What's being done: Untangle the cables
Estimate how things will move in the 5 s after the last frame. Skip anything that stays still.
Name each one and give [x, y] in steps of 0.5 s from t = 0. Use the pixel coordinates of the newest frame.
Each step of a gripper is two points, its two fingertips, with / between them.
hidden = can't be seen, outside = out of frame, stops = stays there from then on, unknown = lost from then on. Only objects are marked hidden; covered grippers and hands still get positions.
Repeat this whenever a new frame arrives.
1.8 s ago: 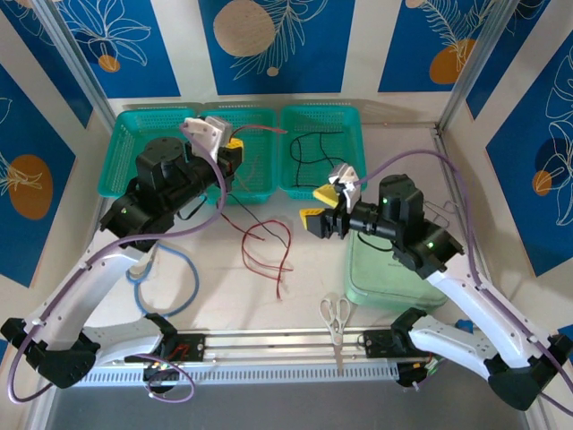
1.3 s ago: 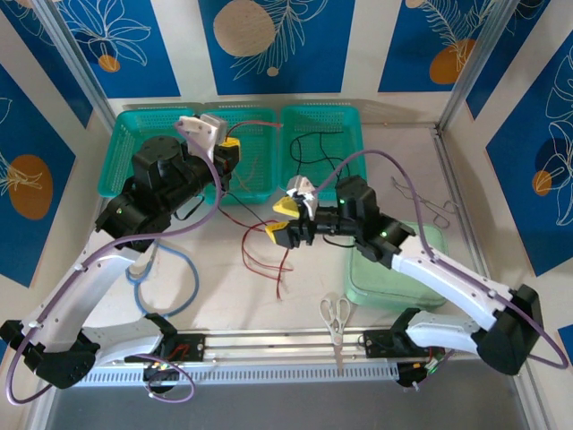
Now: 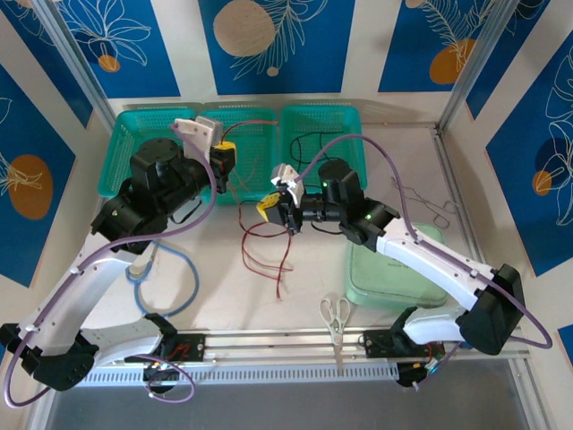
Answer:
red cable: [238, 177] [244, 178] [251, 179] [258, 170] [244, 163] [233, 159] [215, 158] [197, 161] [179, 159] [162, 146] [151, 115]
black cable: [260, 206] [272, 200] [285, 193] [298, 174] [308, 159] [317, 150] [347, 140] [367, 134] [375, 132] [381, 131] [375, 130]
robot's left gripper: [233, 146]/[234, 147] [239, 145]/[239, 146] [237, 146]/[238, 147] [226, 147]/[227, 147] [216, 145]/[217, 145] [203, 147]/[204, 147] [183, 150]/[184, 150] [161, 155]/[161, 154] [150, 157]/[151, 157] [136, 106]/[136, 106] [116, 48]/[117, 48]
robot's right gripper: [259, 207]/[260, 207] [271, 201]/[271, 200] [280, 193]/[280, 193] [301, 171]/[301, 170] [318, 153]/[319, 153] [331, 144]/[332, 144] [370, 132]/[371, 131] [401, 126]/[402, 126] [419, 124]/[419, 124] [410, 117]/[410, 117] [399, 111]/[400, 111]

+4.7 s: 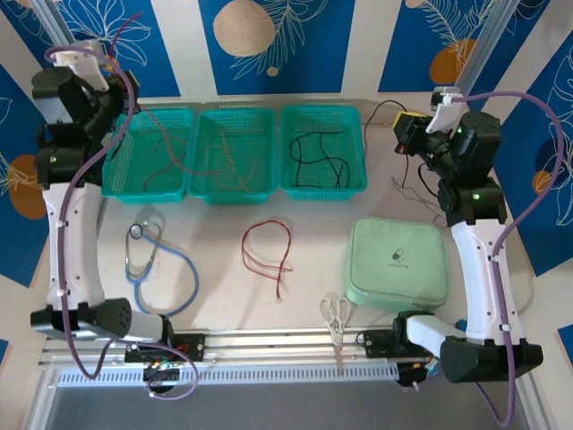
red cable: [158, 124] [146, 109] [148, 116] [158, 143] [153, 161] [152, 171] stops
black cable: [383, 134] [369, 127] [370, 128] [366, 131] [359, 131] [355, 128] [338, 125] [329, 151] [321, 160] stops
robot's left gripper: [128, 75]/[128, 75] [114, 49]/[115, 49] [123, 69]/[124, 69] [154, 133]/[155, 133] [154, 162]/[155, 162] [140, 153]/[164, 144] [153, 131]/[185, 127] [199, 156]/[231, 157] [211, 184]/[241, 183] [204, 197]/[234, 195] [211, 216]/[240, 216]
robot's right gripper: [401, 115]/[402, 115] [394, 109]/[395, 109] [387, 111]/[387, 111] [383, 114]/[383, 114] [376, 114]/[377, 114] [370, 112]/[370, 111] [351, 102]/[352, 102] [331, 128]/[331, 128] [318, 139]/[318, 139] [316, 147]/[325, 148] [330, 110]/[351, 112]

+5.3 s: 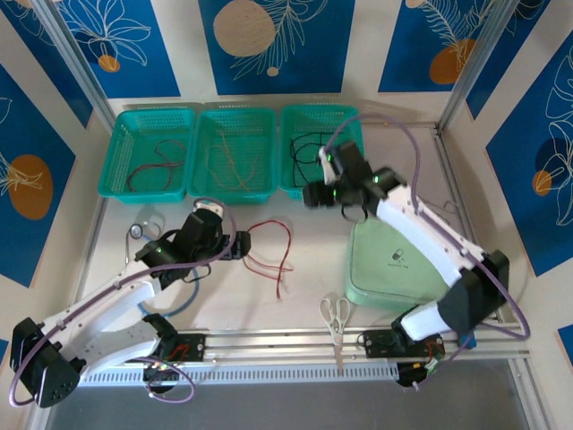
red cable: [267, 254] [267, 254] [267, 254] [267, 253] [268, 253] [268, 252] [269, 251] [269, 250] [267, 232] [262, 211] [244, 185]
red cable: [269, 252] [269, 252] [269, 252] [270, 252] [270, 252] [273, 249] [276, 246] [278, 242] [284, 225] [292, 202] [309, 173]
robot's left gripper: [216, 237]/[245, 238] [204, 262]/[230, 257] [203, 267]/[227, 260] [198, 258]/[225, 252] [185, 221]/[215, 217] [204, 255]/[231, 250] [226, 264]/[244, 257] [248, 256]/[255, 254] [261, 233]/[261, 233] [248, 200]/[248, 200] [214, 180]/[214, 180]
robot's right gripper: [311, 194]/[329, 191] [289, 251]/[303, 242] [267, 262]/[276, 252] [269, 270]/[274, 262] [272, 265]/[274, 262] [273, 264]/[273, 263] [271, 245]/[271, 245] [272, 235]/[272, 235] [295, 218]/[295, 218] [333, 189]/[333, 189] [377, 168]/[378, 168]

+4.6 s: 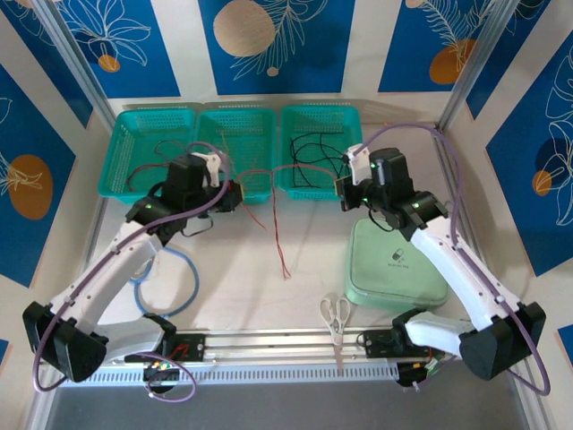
red cable: [261, 206] [240, 179] [222, 176] [186, 202] [165, 164] [147, 122] [141, 101] [145, 119] [149, 135] [151, 149] [153, 155]
red cable: [294, 197] [313, 168] [337, 164] [407, 162] [420, 157] [416, 144] [400, 130] [400, 128] [400, 126] stops
robot's left gripper: [240, 191]/[240, 191] [209, 178]/[209, 178] [177, 179]/[178, 179] [155, 199]/[155, 199] [153, 186]/[153, 186] [117, 106]/[117, 106] [102, 89]/[102, 89] [127, 103]/[127, 103] [139, 131]/[139, 131] [123, 161]/[123, 160] [154, 177]/[154, 177]
robot's right gripper: [340, 183]/[340, 183] [385, 166]/[385, 166] [414, 162]/[414, 162] [451, 154]/[452, 154] [461, 143]/[461, 143] [449, 124]/[449, 124] [432, 107]/[432, 107] [430, 109]/[430, 109] [434, 102]/[434, 102] [434, 99]/[434, 99] [433, 97]/[433, 97]

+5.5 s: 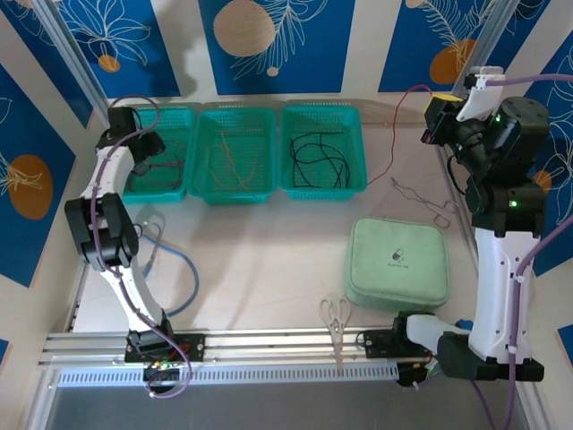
red cable: [402, 122] [373, 120] [252, 91] [218, 114] [210, 130] [195, 116] [178, 109] [159, 111] [145, 119] [155, 145] [160, 159]
robot's left gripper: [142, 157]/[158, 147] [140, 136]/[162, 127] [165, 186]/[187, 179] [177, 164]/[199, 169] [197, 126]/[208, 132] [191, 118]/[191, 118] [152, 76]/[153, 76] [126, 93]/[126, 93] [121, 122]/[121, 122] [137, 163]/[137, 163] [132, 174]/[158, 166]
robot's right gripper: [435, 98]/[436, 98] [394, 88]/[395, 88] [296, 47]/[296, 47] [229, 75]/[229, 75] [227, 98]/[227, 98] [227, 103]/[249, 85] [282, 102]/[305, 90] [312, 96]/[336, 87] [319, 96]/[342, 87] [317, 100]/[341, 92] [322, 100]/[345, 91]

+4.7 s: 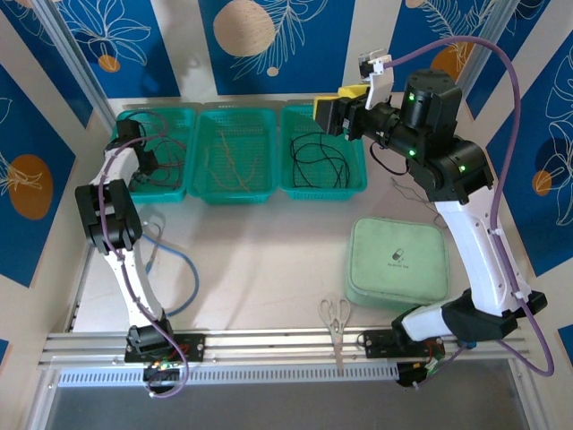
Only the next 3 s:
robot's left gripper: [145, 172]/[145, 172] [124, 157]/[154, 147] [139, 129]/[174, 124] [165, 166]/[199, 166] [178, 204]/[209, 209] [175, 213]/[206, 217] [172, 200]/[203, 203]
robot's right gripper: [317, 101]/[340, 92] [334, 105]/[358, 97] [360, 132]/[384, 131] [371, 167]/[403, 170] [383, 203]/[415, 208] [364, 195]/[394, 195] [366, 194]/[396, 194]

